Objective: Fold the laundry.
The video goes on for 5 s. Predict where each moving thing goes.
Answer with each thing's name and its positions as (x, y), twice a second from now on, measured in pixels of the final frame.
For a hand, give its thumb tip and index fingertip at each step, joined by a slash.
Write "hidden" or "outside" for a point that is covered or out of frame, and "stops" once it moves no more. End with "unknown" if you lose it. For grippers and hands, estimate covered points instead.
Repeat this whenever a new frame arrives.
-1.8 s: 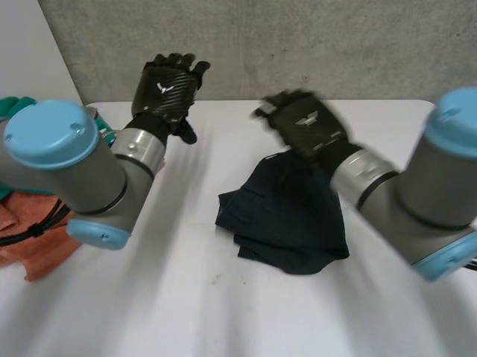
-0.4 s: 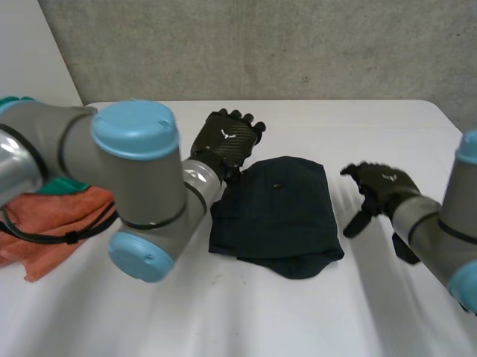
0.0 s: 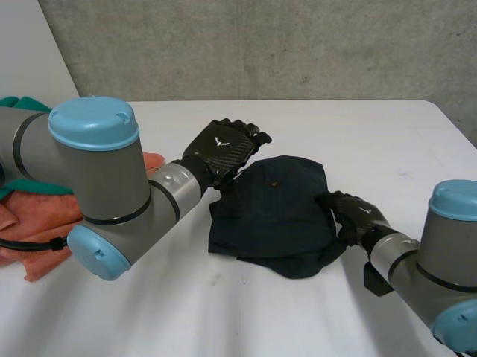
dark folded shorts: (277, 216) (268, 203) (385, 150) (420, 153) (434, 154) stops
green towel: (48, 147) (48, 147) (48, 147) (48, 147) (48, 147) (51, 144) (75, 125) (302, 231) (297, 231) (288, 221) (264, 199)
left robot hand: (233, 205)/(269, 139) (231, 199)/(268, 135) (232, 188)/(263, 120) (247, 190)/(282, 120) (220, 160)/(244, 83) (98, 147)/(103, 99) (103, 95)/(109, 56) (269, 208)/(288, 144) (224, 230)/(255, 176) (226, 208)/(250, 166) (209, 171)/(226, 134)
right robot hand: (323, 261)/(317, 199) (319, 208)/(313, 179) (429, 149)/(427, 127) outside (405, 104)/(399, 36) (366, 181)/(339, 119) (358, 227)/(322, 167) (382, 216)/(354, 155) (396, 257)/(353, 198) (393, 260)/(352, 203) (384, 255)/(349, 203)

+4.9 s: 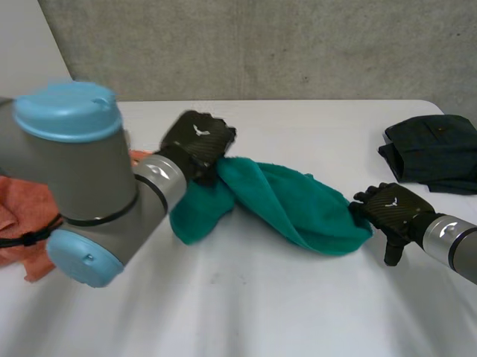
green towel: (270, 204) (242, 178) (265, 179) (266, 121) (265, 187) (268, 209) (268, 208) (274, 205) (282, 204) (280, 228) (274, 223)
left robot hand: (213, 181)/(231, 141) (194, 134)/(206, 103) (179, 136)/(186, 107) (165, 138)/(172, 102) (158, 202)/(171, 158) (163, 223)/(191, 182) (168, 224)/(191, 196) (142, 204)/(159, 172) (112, 231)/(127, 197) (124, 225)/(134, 194) (137, 203)/(143, 174)
right robot hand: (391, 263)/(350, 207) (359, 222)/(342, 186) (375, 154)/(361, 127) (365, 144)/(352, 113) (364, 219)/(342, 186) (367, 251)/(337, 214) (370, 252)/(340, 215) (396, 247)/(376, 214) (456, 255)/(432, 223) (456, 243)/(429, 211) (420, 200)/(402, 175)

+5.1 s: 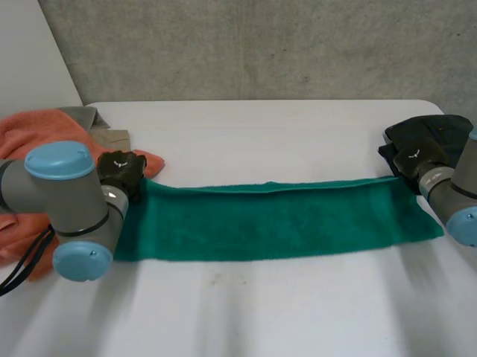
green towel: (272, 220) (270, 219) (270, 219) (270, 219) (280, 220) (312, 226) (302, 231) (280, 233) (266, 235) (236, 237) (236, 237)
left robot hand: (139, 198)/(144, 170) (137, 199)/(142, 134) (149, 210)/(161, 149) (161, 222)/(179, 164) (165, 220)/(186, 160) (159, 215)/(181, 148) (162, 209)/(186, 137) (189, 214)/(213, 142) (195, 222)/(216, 149) (171, 207)/(194, 131) (202, 206)/(236, 131)
right robot hand: (412, 190)/(396, 167) (434, 205)/(422, 151) (431, 225)/(411, 174) (427, 245)/(400, 197) (440, 240)/(419, 205) (417, 201)/(396, 168) (335, 209)/(300, 164) (317, 242)/(279, 197) (318, 258)/(290, 213) (235, 274)/(198, 209) (251, 283)/(217, 216)

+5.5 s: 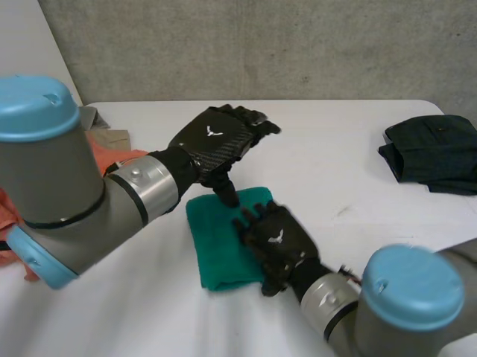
green towel: (236, 238) (232, 227) (301, 193) (388, 154) (442, 131) (447, 132) stops
orange towel: (60, 190) (60, 190) (60, 190) (60, 190) (60, 190) (60, 190) (61, 188) (99, 187) (243, 192) (243, 216) (243, 216)
grey towel: (69, 125) (69, 125) (69, 125) (69, 125) (69, 125) (69, 125) (69, 125) (76, 129) (112, 149) (130, 160) (130, 160)
left robot hand: (233, 205)/(279, 130) (236, 209)/(284, 133) (235, 205)/(284, 128) (233, 199)/(284, 121) (234, 196)/(285, 116) (233, 184)/(283, 99) (126, 172)/(153, 116) (82, 165)/(92, 131) (238, 184)/(256, 136) (175, 208)/(196, 136) (126, 216)/(151, 163)
right robot hand: (268, 292)/(236, 222) (259, 265)/(235, 222) (327, 224)/(313, 188) (414, 179)/(410, 146) (466, 152)/(469, 120) outside outside (367, 234)/(333, 172) (380, 229)/(353, 166) (360, 248)/(336, 185) (278, 263)/(247, 201)

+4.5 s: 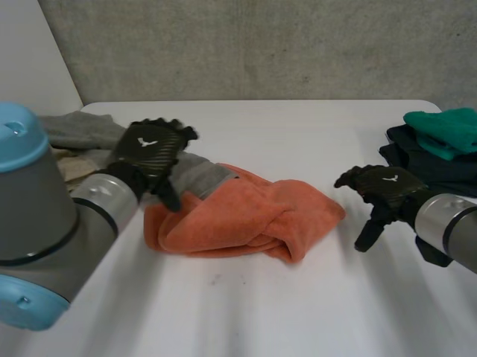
orange towel: (243, 216) (243, 216) (291, 212) (322, 217) (320, 220) (318, 221) (322, 208) (257, 198) (239, 164) (262, 160) (246, 216)
grey towel: (130, 160) (130, 160) (131, 161) (127, 162) (87, 156) (63, 152) (63, 152) (65, 157) stops
left robot hand: (175, 208)/(196, 136) (126, 216)/(151, 163) (145, 196)/(161, 170) (104, 151)/(110, 125) (149, 186)/(164, 137) (240, 228)/(265, 160) (256, 183)/(266, 152) (184, 135)/(189, 110) (132, 92)/(132, 69) (129, 100)/(128, 78) (144, 145)/(146, 125)
right robot hand: (360, 248)/(336, 185) (278, 263)/(247, 201) (367, 204)/(350, 162) (397, 198)/(384, 164) (396, 203)/(381, 169) (393, 206)/(375, 171) (382, 189)/(371, 148) (352, 228)/(333, 177) (373, 182)/(353, 134) (397, 115)/(382, 70) (347, 212)/(328, 159)

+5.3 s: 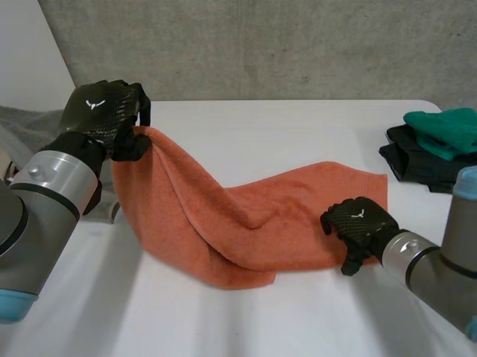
orange towel: (246, 216) (261, 222) (283, 78) (284, 147) (287, 195) (290, 193) (289, 188) (288, 185) (287, 193) (286, 200) (284, 201)
left robot hand: (145, 143)/(146, 123) (138, 169)/(140, 150) (127, 26)/(128, 4) (165, 159)/(179, 115) (181, 205)/(197, 162) (178, 203)/(194, 159) (176, 202)/(192, 158) (176, 202)/(191, 158) (167, 229)/(185, 182) (155, 247)/(174, 198) (145, 248)/(163, 198)
right robot hand: (347, 271)/(326, 231) (402, 208)/(387, 184) (438, 35)/(434, 6) (395, 160)/(379, 124) (395, 235)/(374, 193) (397, 254)/(375, 212) (390, 255)/(370, 217) (392, 231)/(375, 205) (416, 219)/(404, 198) (430, 222)/(420, 201) (426, 227)/(416, 206)

